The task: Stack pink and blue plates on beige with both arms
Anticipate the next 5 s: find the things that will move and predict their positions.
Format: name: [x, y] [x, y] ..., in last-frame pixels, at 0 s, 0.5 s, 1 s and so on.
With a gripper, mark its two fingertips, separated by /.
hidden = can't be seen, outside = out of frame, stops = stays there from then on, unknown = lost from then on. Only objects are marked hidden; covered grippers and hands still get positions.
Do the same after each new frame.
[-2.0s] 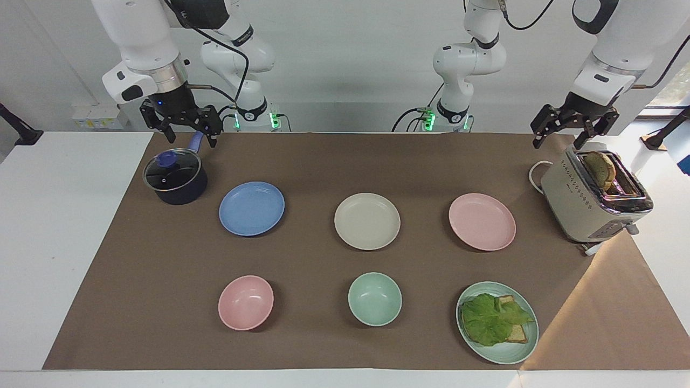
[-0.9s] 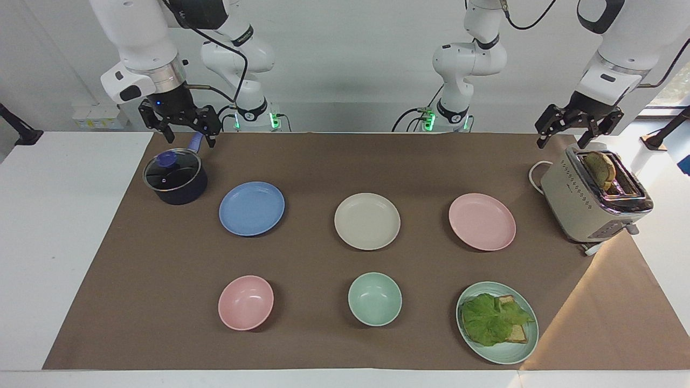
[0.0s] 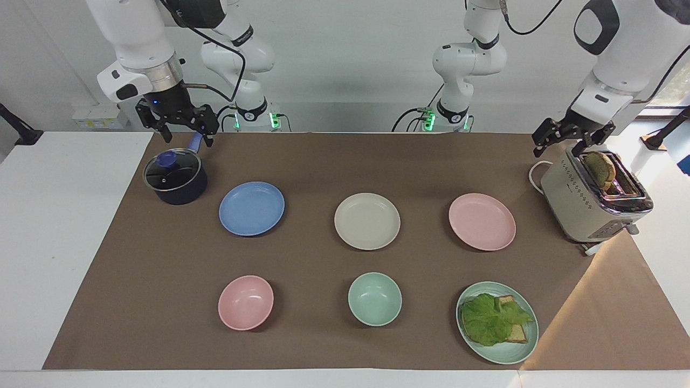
pink plate: [482, 221] [482, 221] [482, 221] [483, 221] [483, 218] [454, 195] [377, 204] [367, 219] stops
robot's left gripper: [538, 155]/[574, 154] [520, 203]/[550, 201] [503, 217]/[530, 214] [507, 217]/[518, 215] [513, 204]/[515, 204] [481, 184]/[483, 184] [405, 194]/[406, 194] [387, 207]/[400, 205] [425, 213]/[450, 205] [502, 200]/[531, 196] [528, 163]/[566, 161]
robot's right gripper: [170, 139]/[208, 143] [170, 139]/[209, 143] [168, 140]/[206, 143] [168, 140]/[206, 143] [168, 140]/[206, 143] [168, 140]/[206, 143] [168, 140]/[206, 143] [168, 140]/[206, 143] [167, 141]/[205, 145] [176, 175]/[211, 175] [197, 205]/[228, 204]

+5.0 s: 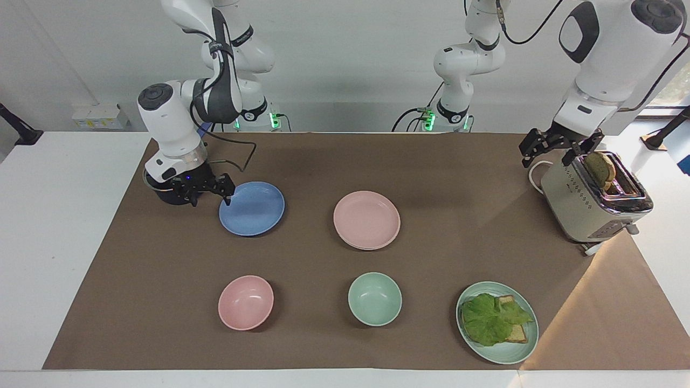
blue plate: [251, 208] [251, 208] [252, 208] [260, 208] [279, 207] [312, 208] [363, 211] [365, 215] stops
robot's left gripper: [528, 164]/[565, 162] [535, 145]/[574, 143] [546, 146]/[584, 142] [546, 145]/[584, 142] [536, 145]/[575, 143] [530, 145]/[569, 143] [536, 145]/[575, 143] [545, 145]/[583, 142] stops
robot's right gripper: [196, 204]/[227, 203] [203, 214]/[230, 212] [218, 212]/[230, 211] [224, 208]/[226, 208] [267, 206]/[268, 206] [322, 210]/[324, 210] [330, 213]/[332, 213] [323, 214]/[340, 212] [297, 206]/[327, 203] [209, 175]/[242, 177] [169, 133]/[207, 136]

